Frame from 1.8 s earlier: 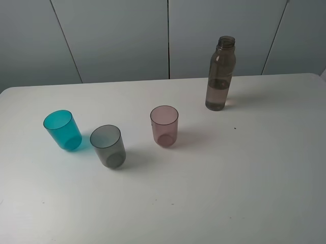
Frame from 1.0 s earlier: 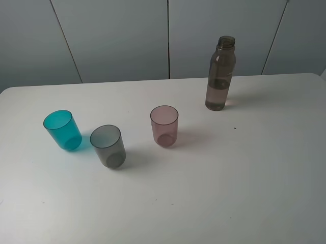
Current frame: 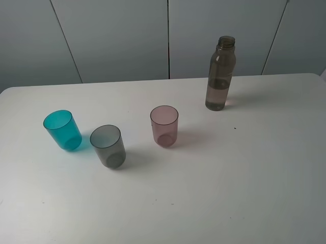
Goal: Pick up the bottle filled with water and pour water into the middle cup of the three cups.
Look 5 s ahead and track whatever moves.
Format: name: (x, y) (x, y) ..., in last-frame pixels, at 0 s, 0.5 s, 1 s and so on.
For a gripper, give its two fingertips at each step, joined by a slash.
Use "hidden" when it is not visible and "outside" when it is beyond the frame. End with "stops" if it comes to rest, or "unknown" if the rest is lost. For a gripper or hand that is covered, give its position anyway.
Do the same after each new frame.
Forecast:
black robot gripper: outside outside outside outside outside outside (221, 91)/(235, 84) (214, 94)/(233, 87) (207, 91)/(231, 87) (206, 84)/(232, 82) (204, 81)/(231, 79)

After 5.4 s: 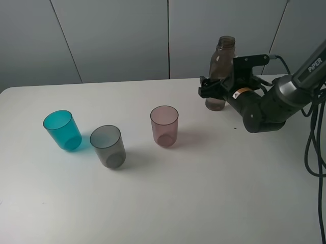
smoky brown translucent bottle: (221, 74) (221, 74) (221, 74) (220, 74) (210, 70) (177, 59) (138, 48) (127, 64) (120, 74) (114, 77) (112, 80)
black robot gripper: (202, 78)/(230, 76) (202, 77)/(230, 75) (202, 76)/(230, 75) (205, 76)/(229, 75) (196, 74)/(218, 70) (163, 68)/(182, 56) (125, 63)/(140, 41) (117, 80)/(125, 54) (111, 89)/(116, 60) (107, 92)/(108, 63) (107, 94)/(104, 65)

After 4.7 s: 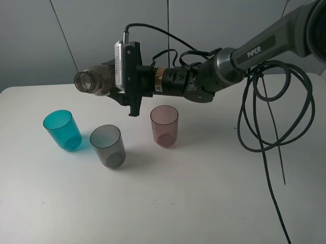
smoky brown translucent bottle: (112, 78) (112, 81) (112, 82) (113, 83) (113, 83) (114, 83) (116, 82) (118, 81) stops
black robot gripper: (104, 94)/(104, 64) (109, 95)/(103, 66) (113, 94)/(101, 67) (117, 92)/(100, 68) (118, 90)/(100, 68) (120, 89)/(100, 68) (123, 85)/(103, 67) (126, 82)/(106, 66) (127, 79)/(105, 65) stops

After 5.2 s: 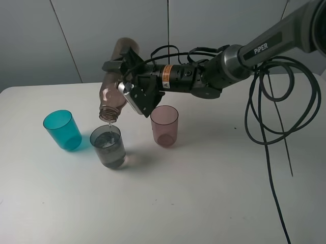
smoky brown translucent bottle: (118, 79) (111, 81) (108, 81) (121, 56) (134, 31) (173, 21) (226, 33) (236, 50) (231, 65) (230, 68) (229, 71)
black robot gripper: (126, 77)/(103, 67) (118, 77)/(94, 69) (116, 75)/(91, 72) (120, 57)/(112, 48) (124, 39)/(134, 24) (157, 31)/(178, 20) (208, 40)/(231, 38) (219, 55)/(242, 53) (215, 69)/(237, 67) (214, 72)/(236, 71) (214, 78)/(238, 76)

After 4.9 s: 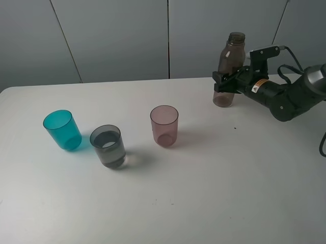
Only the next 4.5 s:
black robot gripper: (213, 74)/(237, 73) (217, 88)/(240, 85) (259, 55)/(273, 45) outside outside outside outside outside outside outside

